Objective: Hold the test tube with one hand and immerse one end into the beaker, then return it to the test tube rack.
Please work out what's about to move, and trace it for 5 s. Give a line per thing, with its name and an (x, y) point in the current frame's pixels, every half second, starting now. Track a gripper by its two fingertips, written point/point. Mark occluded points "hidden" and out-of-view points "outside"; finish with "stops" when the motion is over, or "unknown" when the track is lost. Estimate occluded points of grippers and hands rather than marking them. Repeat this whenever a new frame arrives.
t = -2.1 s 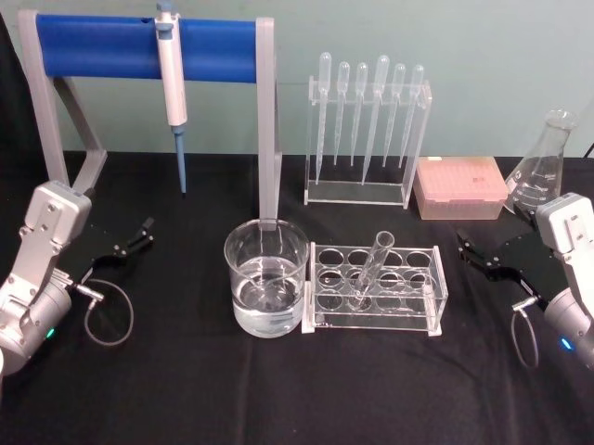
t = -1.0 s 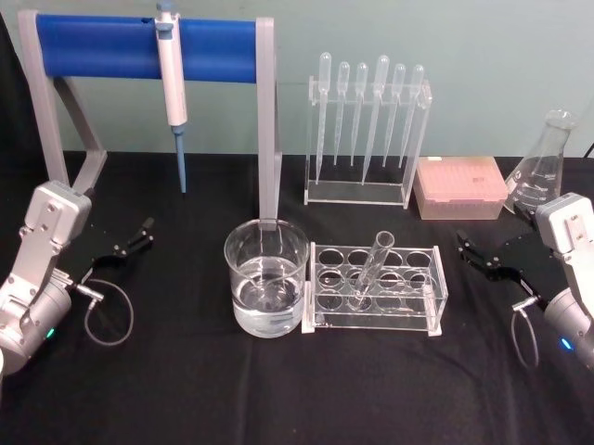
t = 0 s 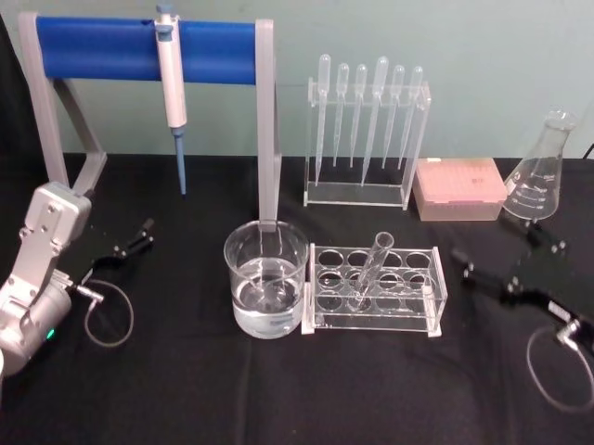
glass test tube: (371, 270) (371, 270) (371, 270) (371, 270) (371, 270) (371, 270) (371, 265) (375, 240) (381, 214) (388, 193) (388, 189)
robot's right gripper: (455, 261)/(502, 225) (413, 307)/(445, 260) (370, 298)/(399, 246) (353, 288)/(382, 236) (357, 280)/(378, 241) (366, 267)/(374, 253) (367, 266)/(374, 253) (368, 228)/(375, 215) (383, 187)/(392, 175) (386, 175)/(394, 162) (385, 172)/(394, 159)

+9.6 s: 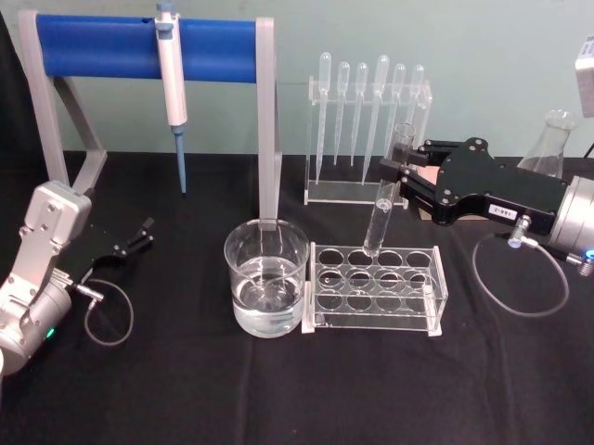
glass test tube: (388, 190) (388, 190) (388, 190) (388, 190) (388, 190) (386, 185) (364, 164) (305, 156) (273, 180) (272, 207) (272, 225)
robot's right gripper: (385, 172)/(394, 159) (385, 172)/(394, 159) (385, 172)/(394, 159) (385, 172)/(394, 159) (385, 172)/(394, 159) (385, 172)/(394, 159) (366, 140)/(374, 127) (296, 132)/(304, 119) (267, 162)/(275, 149) (266, 192)/(273, 179) (264, 211)/(272, 198)

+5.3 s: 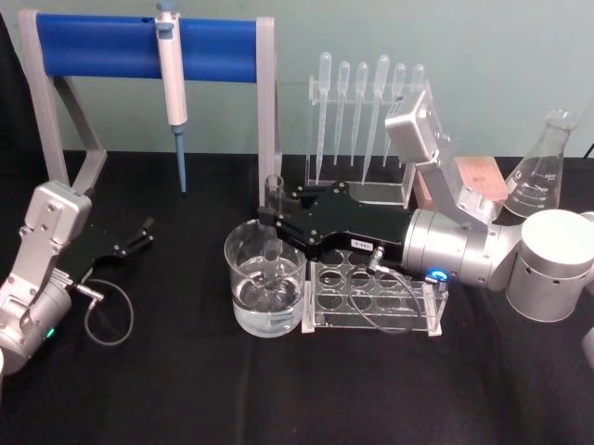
glass test tube: (272, 234) (277, 246) (273, 253) stops
robot's right gripper: (265, 218)/(272, 206) (269, 232)/(276, 220) (265, 241)/(272, 228) stops

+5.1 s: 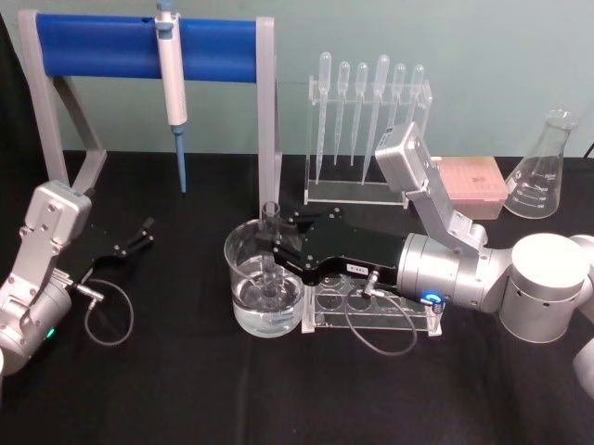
glass test tube: (270, 256) (270, 256) (270, 256) (270, 256) (270, 256) (270, 256) (270, 256) (270, 256) (270, 256) (270, 256) (270, 236)
robot's right gripper: (262, 243)/(270, 231) (262, 243)/(270, 231) (262, 243)/(270, 231) (262, 243)/(270, 231) (262, 243)/(270, 231) (262, 243)/(270, 231) (262, 243)/(270, 231) (262, 243)/(270, 231) (262, 243)/(270, 231) (262, 243)/(270, 231) (259, 230)/(267, 217)

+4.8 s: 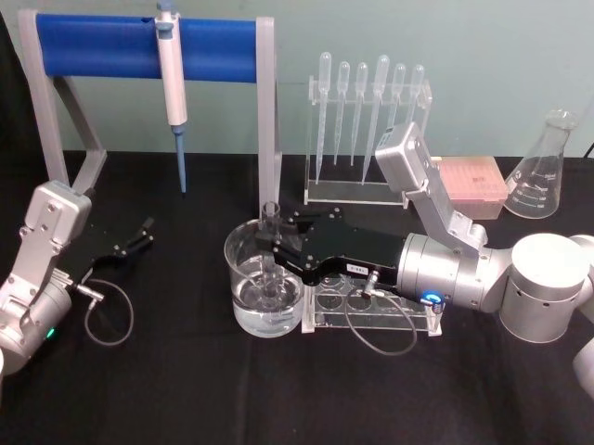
glass test tube: (270, 256) (269, 206) (308, 175) (358, 199) (370, 219) (369, 229) (369, 238) (367, 249) (365, 255) (363, 267) (363, 270)
robot's right gripper: (262, 243)/(270, 231) (255, 196)/(263, 182) (304, 145)/(313, 130) (360, 193)/(368, 178) (368, 208)/(377, 194) (366, 215)/(375, 202) (365, 224)/(374, 211) (361, 236)/(370, 225) (359, 238)/(371, 223) (352, 209)/(382, 172) (422, 158)/(482, 133)

